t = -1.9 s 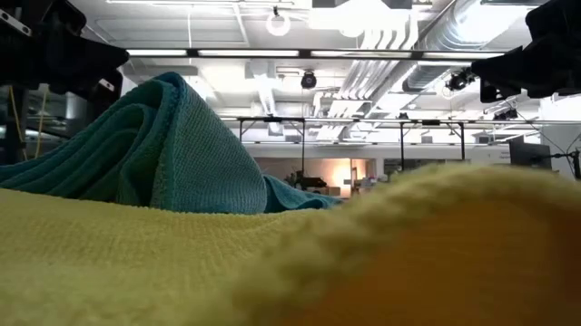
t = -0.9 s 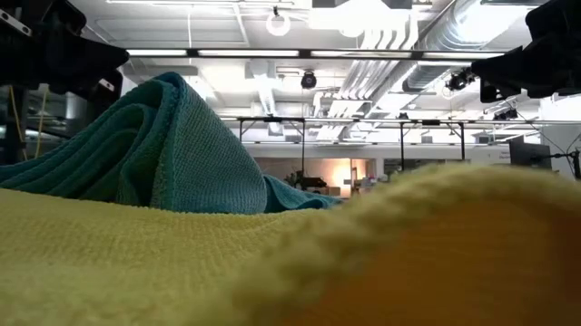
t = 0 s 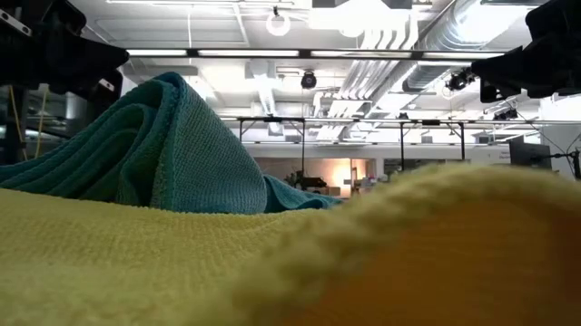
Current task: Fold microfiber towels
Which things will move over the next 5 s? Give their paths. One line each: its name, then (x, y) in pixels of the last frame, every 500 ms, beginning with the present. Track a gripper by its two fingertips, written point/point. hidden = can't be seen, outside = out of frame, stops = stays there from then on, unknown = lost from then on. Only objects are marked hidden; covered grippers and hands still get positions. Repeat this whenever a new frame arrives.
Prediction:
robot's left gripper: (127, 54)/(126, 54) (127, 54)/(126, 54) (127, 54)/(126, 54) (127, 54)/(126, 54) (126, 54)/(126, 54) (126, 54)/(126, 54) (137, 42)/(137, 41) (178, 20)/(178, 20) (237, 107)/(232, 104) (234, 185)/(221, 193) (210, 203)/(194, 212)
robot's right gripper: (474, 70)/(474, 70) (474, 70)/(474, 70) (474, 70)/(474, 70) (474, 70)/(474, 70) (474, 70)/(474, 70) (474, 69)/(474, 69) (476, 19)/(476, 19) (448, 12)/(448, 13) (427, 34)/(423, 40) stops

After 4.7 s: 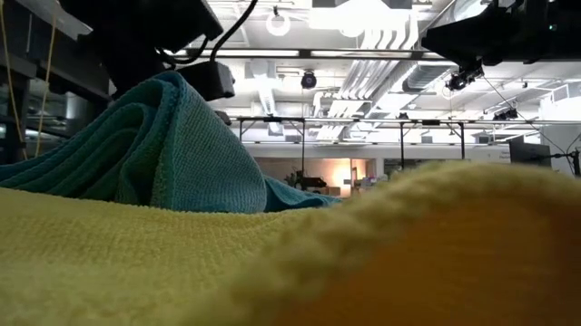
teal microfiber towel: (265, 194) (265, 194) (265, 192) (294, 170) (323, 152) (343, 154) (350, 151) (378, 122) (381, 151) (377, 176) (352, 185)
robot's left gripper: (222, 192)/(207, 200) (222, 200)/(209, 209) (224, 195)/(219, 198) (266, 148)/(266, 148) (337, 29)/(337, 29) (327, 69)/(327, 69) (350, 36)/(350, 36) outside (404, 77)/(404, 77) (344, 115)/(344, 115) (337, 126)/(337, 126)
robot's right gripper: (426, 37)/(422, 43) (426, 36)/(422, 43) (426, 36)/(422, 43) (426, 36)/(422, 43) (426, 36)/(422, 43) (425, 53)/(420, 59) (419, 111)/(416, 112) (423, 130)/(418, 131) (460, 123)/(452, 127) (439, 108)/(432, 114) (392, 143)/(386, 142)

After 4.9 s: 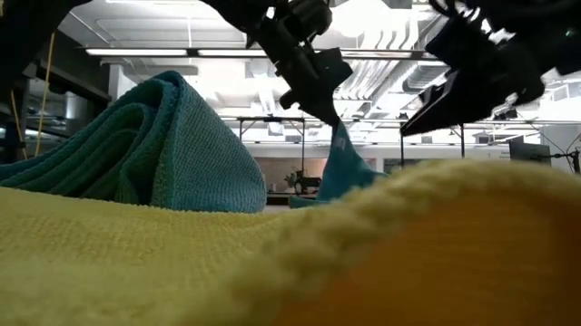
teal microfiber towel: (352, 185) (351, 185) (351, 185) (351, 185) (351, 185) (351, 185) (351, 184) (356, 161) (348, 137) (399, 118) (410, 128)
robot's left gripper: (337, 126)/(337, 126) (336, 127)/(336, 127) (335, 128)/(335, 128) (335, 128)/(335, 128) (336, 128)/(336, 128) (336, 128)/(336, 128) (336, 128)/(336, 128) (315, 79)/(315, 79) (306, 70)/(306, 70) (309, 57)/(309, 57) (308, 65)/(308, 65)
robot's right gripper: (406, 135)/(399, 136) (341, 169)/(339, 165) (304, 206)/(306, 200) (298, 207)/(300, 201) (295, 204)/(297, 199) (296, 204)/(298, 200) (297, 202)/(297, 202) (353, 125)/(353, 125) (407, 21)/(407, 21) (446, 19)/(446, 19) (453, 39)/(453, 39)

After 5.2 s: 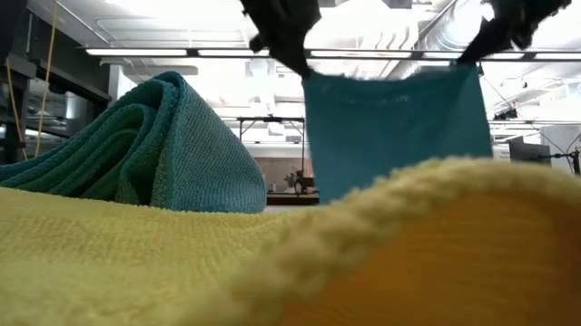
teal microfiber towel: (399, 139) (397, 167) (386, 177) (375, 182) (371, 184) (373, 183) (376, 185) (379, 188) (382, 188) (383, 191) (382, 197)
robot's left gripper: (307, 81)/(307, 81) (321, 127)/(321, 127) (316, 137)/(316, 137) (308, 154)/(308, 154) (302, 152)/(302, 152) (306, 155)/(306, 155) (316, 155)/(316, 155) (308, 165)/(308, 165) (310, 166)/(310, 166) (312, 164)/(314, 165) (313, 163)/(317, 164)
robot's right gripper: (458, 71)/(458, 71) (456, 117)/(456, 117) (441, 130)/(441, 130) (429, 152)/(429, 152) (422, 151)/(422, 151) (437, 151)/(437, 151) (451, 164)/(451, 164) (461, 169)/(461, 169) (467, 170)/(467, 170) (465, 170)/(468, 170) (450, 157)/(459, 160)

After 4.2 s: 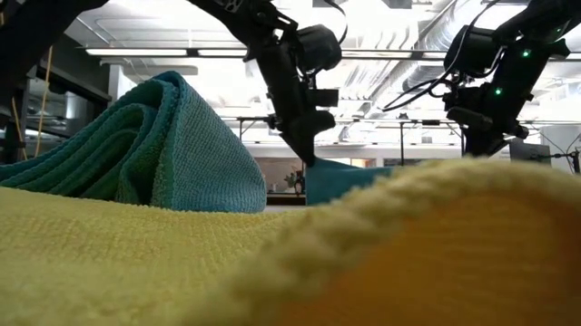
teal microfiber towel: (383, 188) (382, 194) (382, 199) stops
robot's left gripper: (312, 165)/(312, 165) (311, 162)/(314, 165) (311, 165)/(314, 165) (304, 168)/(304, 168) (298, 173)/(298, 173) (311, 110)/(311, 110) (273, 63)/(273, 63) stops
robot's right gripper: (467, 170)/(467, 170) (460, 168)/(468, 169) (437, 148)/(446, 151) (407, 118)/(414, 123) (399, 107)/(406, 112) (379, 140)/(387, 144) (329, 170)/(334, 174) (322, 199)/(327, 200) (317, 200)/(318, 200) (314, 201)/(314, 202) (324, 195)/(324, 195)

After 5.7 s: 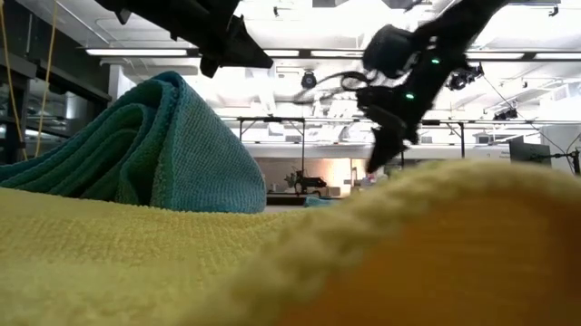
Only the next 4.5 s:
robot's left gripper: (273, 64)/(273, 64) (274, 59)/(274, 59) (284, 72)/(284, 72) (314, 116)/(318, 115) (318, 162)/(321, 161) (314, 181)/(318, 179) (311, 198)/(314, 197) (305, 201)/(305, 198) (317, 200)/(317, 197) (313, 197)/(313, 197)
robot's right gripper: (375, 172)/(375, 172) (434, 177)/(434, 177) (431, 175)/(431, 175) (427, 171)/(431, 172) (418, 162)/(425, 164) stops

